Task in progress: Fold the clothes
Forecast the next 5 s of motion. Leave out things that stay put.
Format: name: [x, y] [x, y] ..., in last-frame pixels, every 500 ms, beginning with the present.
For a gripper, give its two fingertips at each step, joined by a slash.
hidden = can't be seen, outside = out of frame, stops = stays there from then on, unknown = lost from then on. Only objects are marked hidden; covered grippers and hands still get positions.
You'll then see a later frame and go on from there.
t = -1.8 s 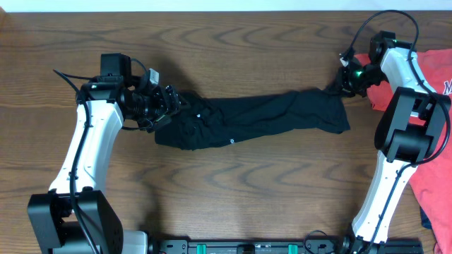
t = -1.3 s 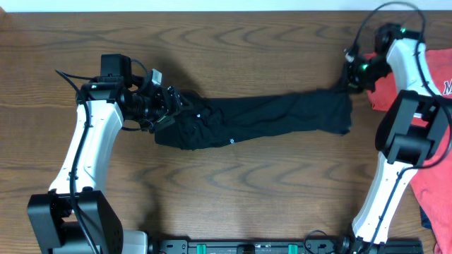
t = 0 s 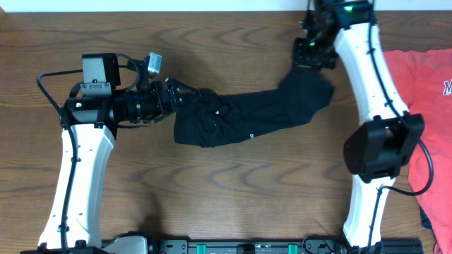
black garment: [251, 113] [239, 116] [237, 116] [237, 116] [236, 117] [232, 119] [229, 120] [229, 120] [229, 119] [230, 119] [247, 116]
robot's left gripper: [183, 102]/[199, 95] [177, 100]/[193, 93] [171, 98]/[186, 91] [168, 98]/[182, 89] [161, 97]/[176, 87] stops
robot's right gripper: [294, 69]/[294, 69] [267, 76]/[267, 76] [243, 81]/[243, 81] [273, 79]/[273, 79] [271, 98]/[280, 99] [237, 116]/[254, 115] [267, 106]/[289, 108] [260, 102]/[281, 104] [264, 110]/[268, 110] [274, 111]/[274, 111] [294, 107]/[295, 108]

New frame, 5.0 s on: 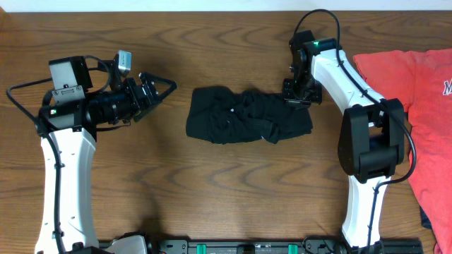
black garment: [247, 116] [247, 116] [248, 116] [248, 116] [249, 116] [257, 117] [263, 117] stops
robot's right gripper: [294, 107]/[295, 108] [296, 108]/[296, 108] [299, 109]/[299, 109] [300, 112]/[300, 112] [305, 109]/[305, 109] [323, 109]/[323, 109] [315, 107]/[342, 111] [318, 97]/[356, 101] [317, 100]/[354, 103] stops

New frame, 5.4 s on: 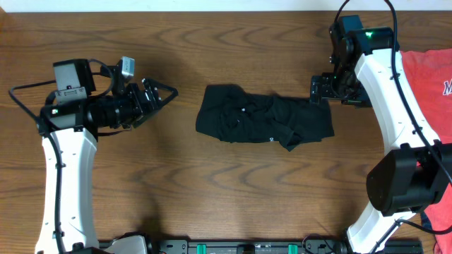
black garment: [263, 117] [263, 117] [263, 117] [263, 117] [263, 116] [245, 116] [232, 114] [231, 115] [233, 116] [236, 117] [239, 118]
robot's left gripper: [161, 105]/[178, 95] [176, 112]/[199, 105] [182, 124]/[203, 116] [197, 128]/[215, 122] [214, 123]/[214, 123] [184, 121]/[184, 121] [178, 105]/[179, 105] [189, 99]/[190, 99] [225, 102]/[226, 103] [261, 120]/[262, 120] [274, 128]/[275, 128]
robot's right gripper: [317, 102]/[354, 105] [312, 104]/[350, 108] [310, 106]/[347, 110] [310, 106]/[347, 110] [310, 107]/[347, 111] [305, 104]/[341, 107] [299, 100]/[335, 102] [299, 97]/[335, 100] [304, 96]/[340, 100] [321, 94]/[357, 102] [324, 94]/[360, 102]

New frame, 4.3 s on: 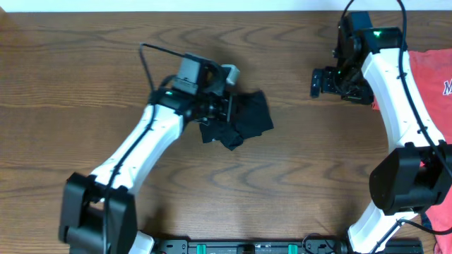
black garment: [234, 117] [238, 118] [241, 118] [242, 118] [239, 116] [239, 116] [239, 116] [242, 118] stops
robot's left gripper: [245, 111]/[245, 111] [274, 127]/[275, 127] [269, 117]/[286, 123] [268, 89]/[291, 96] [236, 64]/[261, 65] [206, 104]/[207, 104] [191, 119]/[192, 119] [229, 117]/[229, 117] [253, 131]/[254, 131] [253, 128]/[260, 129] [236, 102]/[259, 106]

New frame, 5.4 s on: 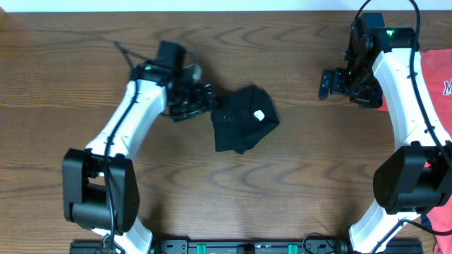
black garment: [244, 119] [248, 117] [254, 114] [256, 114] [257, 110] [224, 72] [139, 69] [44, 78] [18, 67] [12, 46] [10, 39]
robot's left gripper: [196, 114]/[219, 109] [204, 127]/[225, 120] [229, 117]/[238, 110] [236, 114]/[238, 113] [237, 111]/[238, 110] [207, 72]/[208, 71] [119, 56]/[119, 54] [27, 86]/[26, 84] outside outside outside
robot's right gripper: [322, 97]/[358, 105] [322, 97]/[358, 105] [322, 99]/[359, 107] [322, 99]/[359, 107] [322, 100]/[359, 108] [322, 100]/[358, 108] [321, 100]/[358, 108] [316, 101]/[352, 108] [300, 104]/[336, 106] [292, 107]/[327, 107] [288, 110]/[323, 108]

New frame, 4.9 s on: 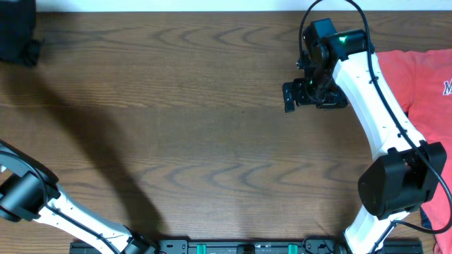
black garment: [7, 30] [20, 78] [17, 52] [37, 75] [30, 92] [30, 52] [31, 12] [17, 62] [20, 53] [28, 44] [40, 76]
robot's left gripper: outside outside outside [19, 81]/[18, 78] [6, 101]/[4, 98] outside [6, 22]/[4, 19] outside outside [8, 54]/[5, 52] [21, 86]/[18, 83]
robot's right gripper: [288, 109]/[323, 108] [288, 112]/[324, 110] [286, 112]/[321, 111] [283, 113]/[317, 112] [282, 113]/[317, 112] [282, 112]/[316, 111] [281, 110]/[315, 109] [280, 110]/[314, 110] [279, 111]/[312, 110] [276, 111]/[309, 111] [274, 111]/[307, 110]

